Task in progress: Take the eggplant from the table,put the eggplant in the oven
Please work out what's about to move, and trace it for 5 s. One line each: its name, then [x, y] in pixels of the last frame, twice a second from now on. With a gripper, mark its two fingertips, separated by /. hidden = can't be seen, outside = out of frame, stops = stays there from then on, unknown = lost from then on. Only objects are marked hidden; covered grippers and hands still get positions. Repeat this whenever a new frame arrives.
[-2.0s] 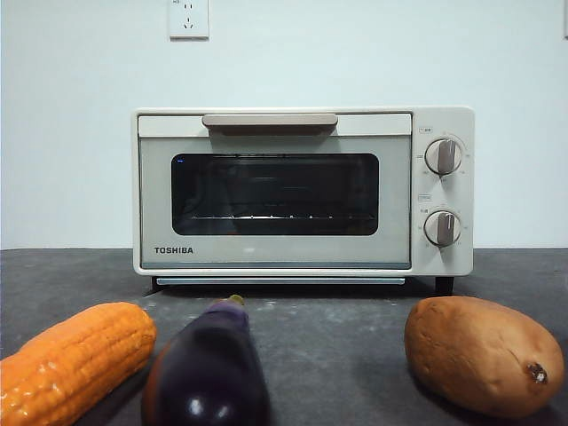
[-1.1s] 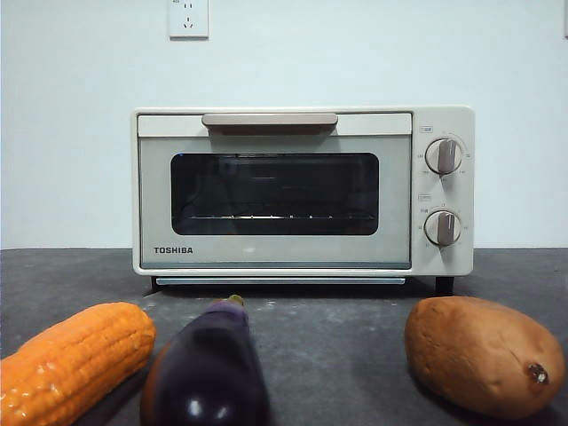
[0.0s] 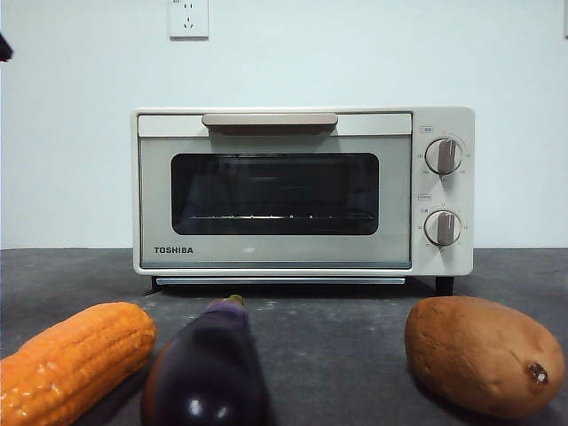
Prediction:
purple eggplant: [211, 371] [211, 371] [211, 371] [213, 371] [262, 300] [390, 79] hidden hidden hidden hidden [380, 61]
oven door with glass window: [275, 191] [275, 191] [275, 191] [275, 191] [275, 191] [275, 191] [275, 191] [275, 191] [272, 196] [271, 210] [266, 282]
left gripper: [7, 60]/[12, 52] [31, 64]/[37, 55] [31, 64]/[37, 55] [31, 64]/[37, 55] [39, 65]/[45, 56] [62, 65]/[69, 57] [211, 55]/[217, 48] [258, 114]/[266, 111] [248, 129]/[256, 125] [199, 65]/[207, 60] [62, 148]/[70, 140]
right gripper: outside outside [294, 46]/[350, 109] [175, 258]/[284, 283] [188, 303]/[285, 297] [259, 111]/[336, 83] outside outside outside outside [311, 78]/[327, 58]

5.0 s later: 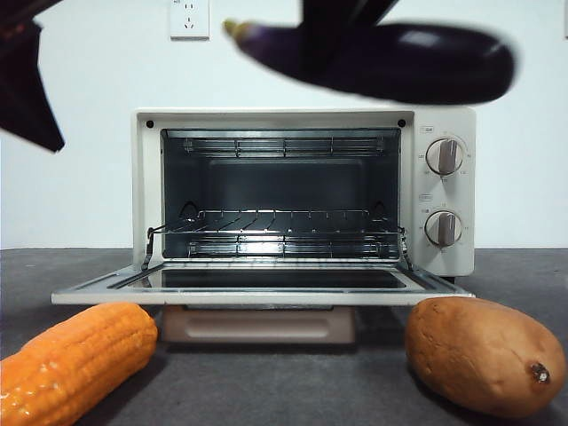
purple eggplant: [380, 61] [295, 173] [311, 199] [312, 201] [310, 201] [310, 201] [310, 201] [310, 196] stops
oven door with glass window: [266, 285] [266, 285] [266, 285] [266, 285] [266, 285] [266, 285] [267, 280] [270, 250] [274, 208] [277, 191] [277, 191]
left gripper: [56, 152]/[64, 144] [25, 192]/[32, 184] [29, 189]/[36, 180] [36, 208]/[43, 199] [52, 258]/[59, 249] [68, 307]/[74, 299] [82, 321]/[88, 312] [102, 286]/[108, 277] [136, 195]/[140, 187] [132, 117]/[136, 109] [65, 84]/[70, 77]
right gripper: [311, 78]/[327, 58] [256, 190]/[270, 176] [280, 216]/[288, 196] [262, 211]/[275, 191] [235, 201]/[252, 184] outside outside outside outside [526, 146]/[566, 155] [522, 172]/[566, 179]

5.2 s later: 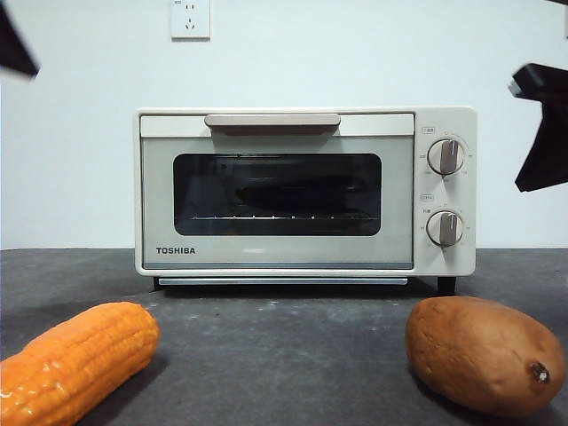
left gripper: [34, 76]/[39, 69] [9, 142]/[14, 133] outside outside outside outside outside outside outside outside outside

